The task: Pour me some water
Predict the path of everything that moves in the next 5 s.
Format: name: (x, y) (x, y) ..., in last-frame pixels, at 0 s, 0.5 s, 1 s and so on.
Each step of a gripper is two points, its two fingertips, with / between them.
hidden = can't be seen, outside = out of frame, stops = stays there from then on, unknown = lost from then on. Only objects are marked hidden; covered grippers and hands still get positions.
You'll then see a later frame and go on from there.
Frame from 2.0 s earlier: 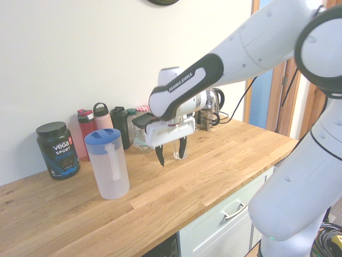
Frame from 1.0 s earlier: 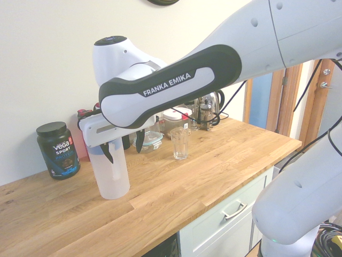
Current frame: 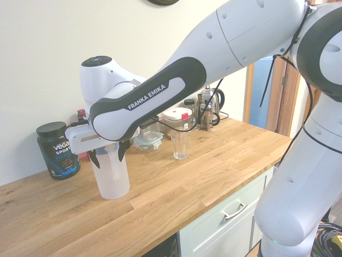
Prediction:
translucent pitcher with blue lid: (108, 164) (110, 166) (112, 167) (115, 164) (134, 142) (169, 122) (189, 114) (205, 110) (212, 120) (217, 128) (214, 124)
robot gripper with black fingers: (99, 169)/(121, 162) (105, 166)/(122, 160) (111, 164)/(123, 159) (119, 157)/(127, 153) (143, 130)/(149, 127) (181, 107)/(184, 105) (202, 100)/(204, 98) (218, 99)/(219, 97) (221, 108)/(223, 105) (225, 115)/(226, 113) (221, 112)/(222, 110)

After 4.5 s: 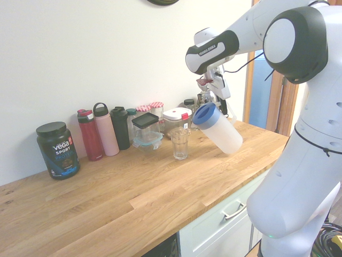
translucent pitcher with blue lid: (217, 128) (214, 125) (211, 121) (209, 119) (208, 117) (207, 116) (195, 98) (166, 93) (113, 132) (106, 147) (100, 157)
robot gripper with black fingers: (225, 116)/(226, 113) (221, 113)/(223, 110) (217, 110)/(219, 107) (213, 107)/(216, 105) (212, 107)/(215, 104) (212, 106)/(214, 104) (203, 85)/(205, 83) (176, 79)/(179, 77) (120, 123)/(126, 119) (110, 144)/(117, 140) (103, 152)/(111, 148)

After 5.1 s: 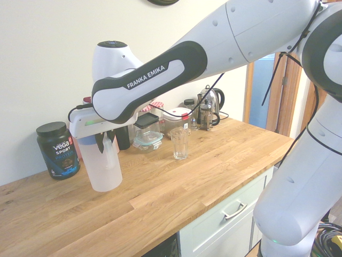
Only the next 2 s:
robot gripper with black fingers: (102, 153)/(110, 149) (100, 158)/(108, 154) (102, 163)/(111, 157) (109, 166)/(121, 158) (113, 168)/(128, 159)

